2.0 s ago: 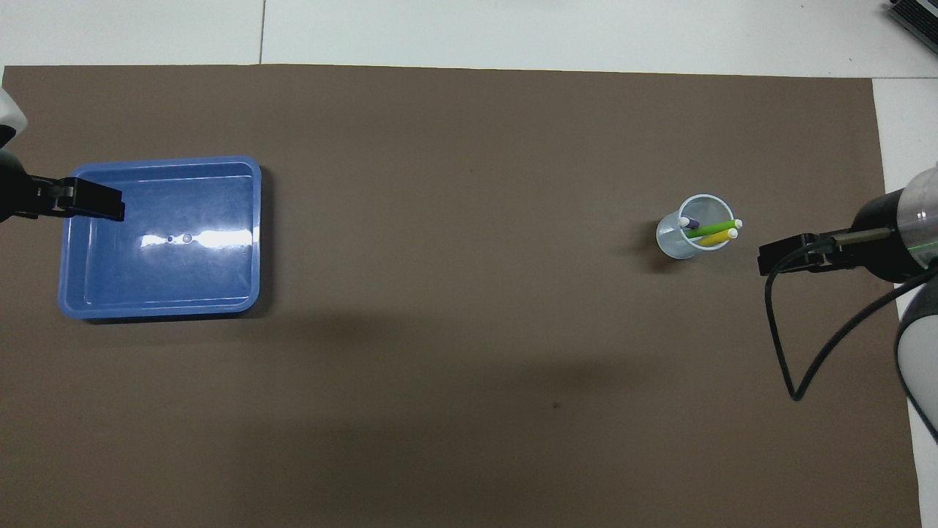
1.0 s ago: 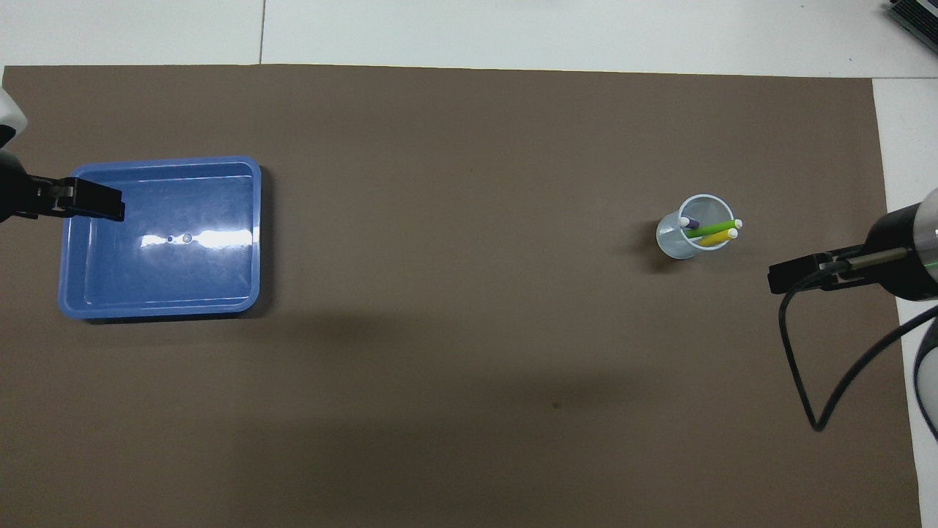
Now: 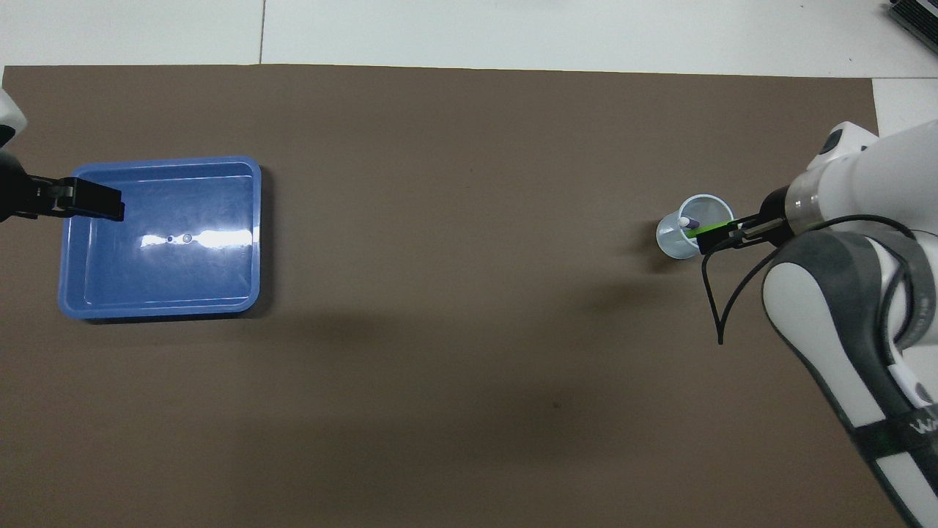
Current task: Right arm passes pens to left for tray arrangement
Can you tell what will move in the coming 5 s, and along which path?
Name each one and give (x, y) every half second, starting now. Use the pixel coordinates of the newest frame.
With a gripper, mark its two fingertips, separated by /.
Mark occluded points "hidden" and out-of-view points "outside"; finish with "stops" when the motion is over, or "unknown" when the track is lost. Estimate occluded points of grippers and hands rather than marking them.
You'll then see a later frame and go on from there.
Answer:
purple pen: (689, 224) hidden hidden hidden hidden hidden hidden hidden (721, 221) (722, 219) (646, 194)
yellow pen: hidden hidden (711, 239) hidden hidden hidden hidden hidden (698, 236) (694, 227) (692, 223)
robot's left gripper: (114, 210)/(32, 208) (110, 210)/(28, 209) (110, 209)/(27, 208) (101, 210)/(19, 209) (103, 212)/(20, 211) (99, 216)/(15, 215) (98, 220)/(14, 219) (108, 219)/(27, 219) (115, 218)/(38, 220) (129, 214)/(64, 233) (186, 208)/(145, 257)
robot's right gripper: (764, 230)/(706, 245) (717, 225)/(664, 240) (705, 220)/(670, 231) (696, 218)/(667, 227) (691, 219)/(669, 226) (690, 219)/(673, 225) (696, 216)/(684, 219) (712, 215)/(700, 219) (740, 213)/(727, 216) (750, 207)/(736, 209) (670, 179)/(658, 175)

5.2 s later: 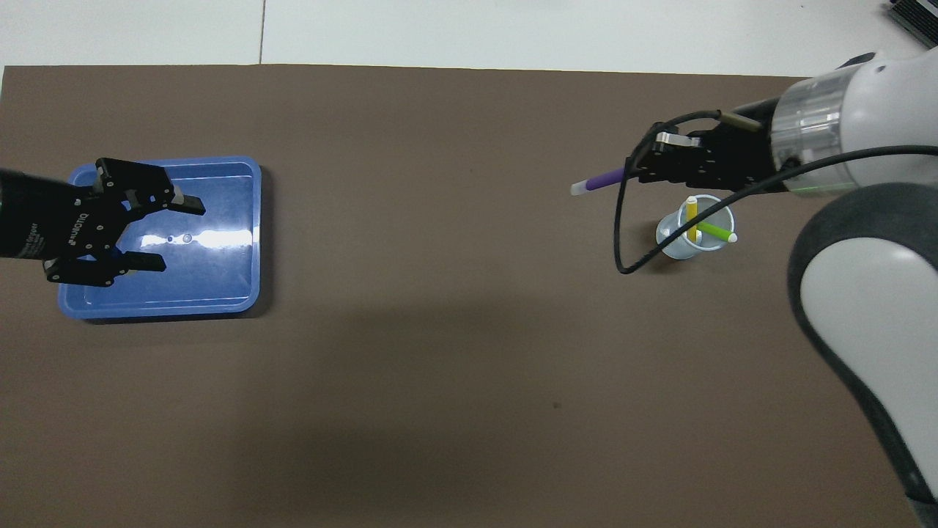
purple pen: (605, 180) (459, 163) (431, 167) (404, 171) (381, 175) (381, 175) (380, 173) (364, 174) (321, 188) (262, 208) (205, 210)
robot's left gripper: (206, 202)/(175, 259) (290, 159)/(284, 233) (315, 135)/(320, 205) (348, 133)/(353, 198) (373, 149)/(375, 195) (376, 148)/(378, 188) (378, 160)/(379, 173) (375, 161)/(376, 174) (328, 180)/(326, 192) (265, 198)/(258, 205) (200, 206)/(190, 209)
robot's right gripper: (609, 168)/(597, 162) (480, 162)/(471, 151) (400, 178)/(392, 166) (404, 175)/(396, 163) (404, 177)/(396, 165) (404, 177)/(397, 165) (403, 179)/(395, 167) (409, 182)/(394, 160) (466, 191)/(427, 133) (618, 199)/(566, 158) (738, 208)/(671, 198)

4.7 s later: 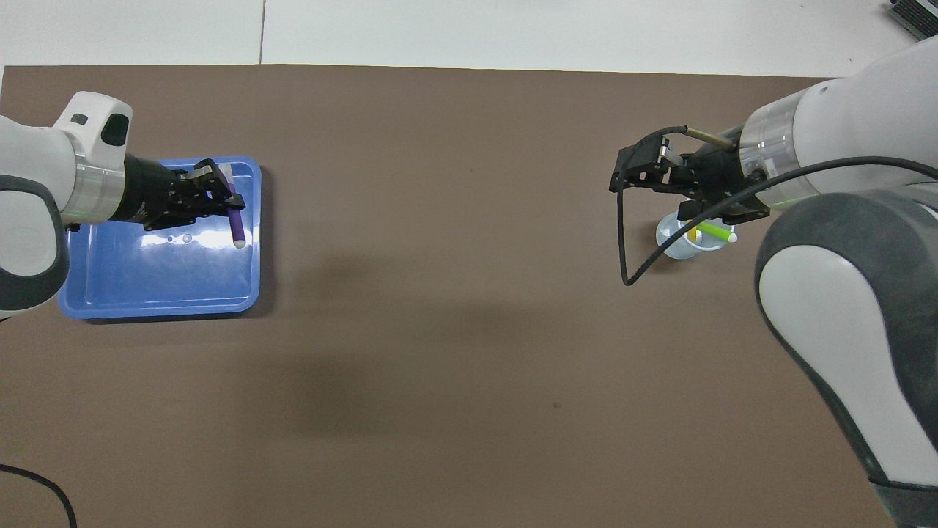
purple pen: (233, 208) (184, 212) (129, 221) (111, 227) (111, 238) stops
yellow pen: (692, 223) (692, 223) (692, 223) (692, 223) (692, 223) (692, 223) (692, 223) (692, 223) (690, 223) (707, 221) (736, 221)
robot's left gripper: (240, 200)/(232, 206) (180, 209)/(170, 211) (113, 222)/(103, 223) (112, 223)/(103, 224) (117, 235)/(108, 235) (112, 238)/(102, 238) (112, 238)/(103, 238) (115, 239)/(104, 239) (125, 239)/(83, 240) (128, 239)/(81, 242) (131, 218)/(78, 220)
robot's right gripper: (672, 210)/(611, 182) (779, 205)/(713, 202) (773, 212)/(713, 222) (739, 206)/(694, 217) (710, 199)/(674, 211) (702, 202)/(675, 211) (707, 203)/(683, 211) (703, 205)/(683, 211) (696, 206)/(687, 210) (707, 200)/(697, 203) (749, 196)/(737, 199)

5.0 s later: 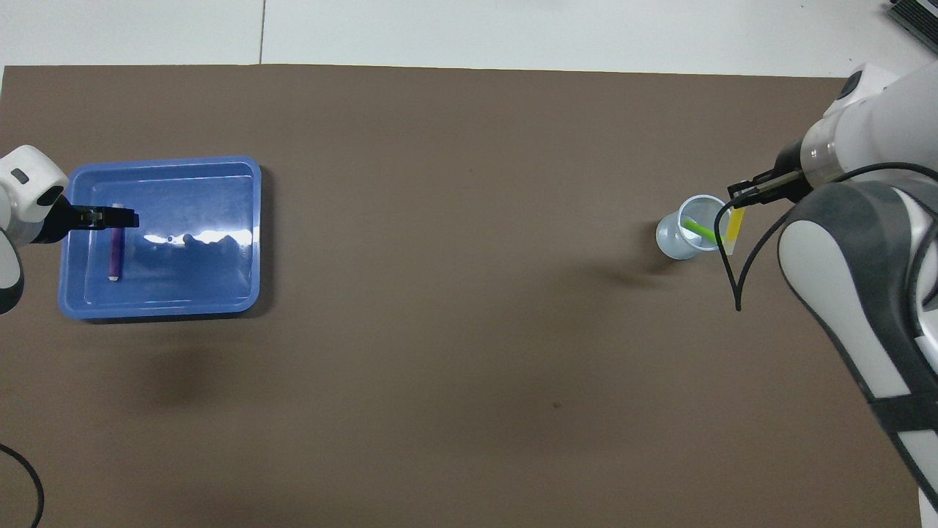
yellow pen: (736, 221) (729, 217) (638, 216) (546, 204) (460, 195) (404, 189) stops
robot's left gripper: (131, 219)/(78, 220) (140, 218)/(90, 224) (192, 208)/(150, 231) (229, 197)/(199, 243) (268, 178)/(249, 241) (309, 164)/(296, 230) (333, 144)/(332, 206) (378, 149)/(387, 206) (383, 160)/(395, 210) (393, 174)/(401, 205) (395, 184)/(398, 195)
robot's right gripper: (747, 196)/(736, 199) (752, 186)/(740, 187) (669, 188)/(658, 184) (553, 184)/(545, 175) (470, 180)/(463, 170) (438, 184)/(431, 174) stops

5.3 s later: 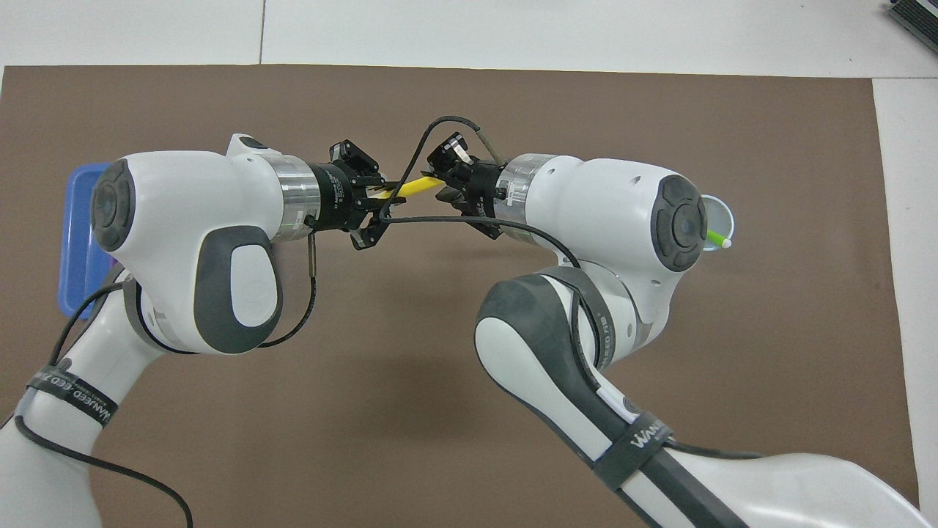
yellow pen: (405, 189) (393, 192) (372, 225) (321, 239) (247, 238) (171, 236) (151, 225) (146, 226) (156, 235) (155, 241) (140, 243)
robot's left gripper: (395, 184)/(398, 195) (375, 183)/(377, 195) (371, 215)/(366, 225) (299, 223)/(292, 231) (234, 226)/(226, 232) (170, 221)/(160, 225) (151, 211)/(141, 212) (153, 218)/(144, 218) (163, 229)/(154, 230) (158, 231)/(149, 232) (172, 233)/(131, 237)
robot's right gripper: (439, 190)/(427, 171) (483, 201)/(449, 149) (577, 194)/(532, 156) (656, 191)/(602, 175) (721, 190)/(666, 193) (733, 221)/(686, 233) (748, 233)/(711, 245) (746, 229)/(714, 241) (738, 237)/(711, 248) (733, 238)/(713, 246) (727, 241)/(718, 244)

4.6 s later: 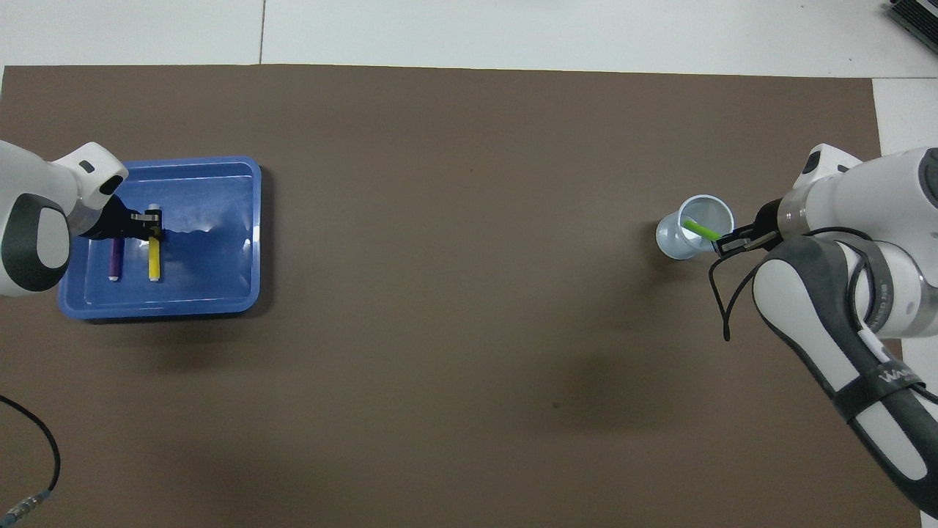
yellow pen: (154, 242) (135, 243) (133, 243) (133, 243) (133, 243) (133, 243) (133, 243) (133, 243) (133, 243) hidden hidden
green pen: (703, 232) (705, 232) (715, 223) (737, 211) (690, 194) (586, 187) (457, 178) (438, 179) (424, 182) (408, 187) (400, 190)
robot's left gripper: (158, 232)/(146, 233) (174, 232)/(125, 236) (175, 232)/(125, 236) (168, 224)/(116, 228) (162, 204)/(105, 205) (167, 197)/(107, 204) (217, 190)/(173, 226) (277, 186)/(255, 225) (338, 164)/(319, 206) (404, 161)/(373, 214) (389, 163)/(371, 198)
robot's right gripper: (731, 239)/(714, 246) (727, 241)/(718, 244) (738, 234)/(729, 238) (773, 222)/(762, 226) (737, 210)/(726, 211) (571, 206)/(560, 202) (470, 200)/(461, 193) (439, 201)/(432, 193) (434, 205)/(426, 196) (418, 211)/(410, 202) (406, 215)/(398, 206)

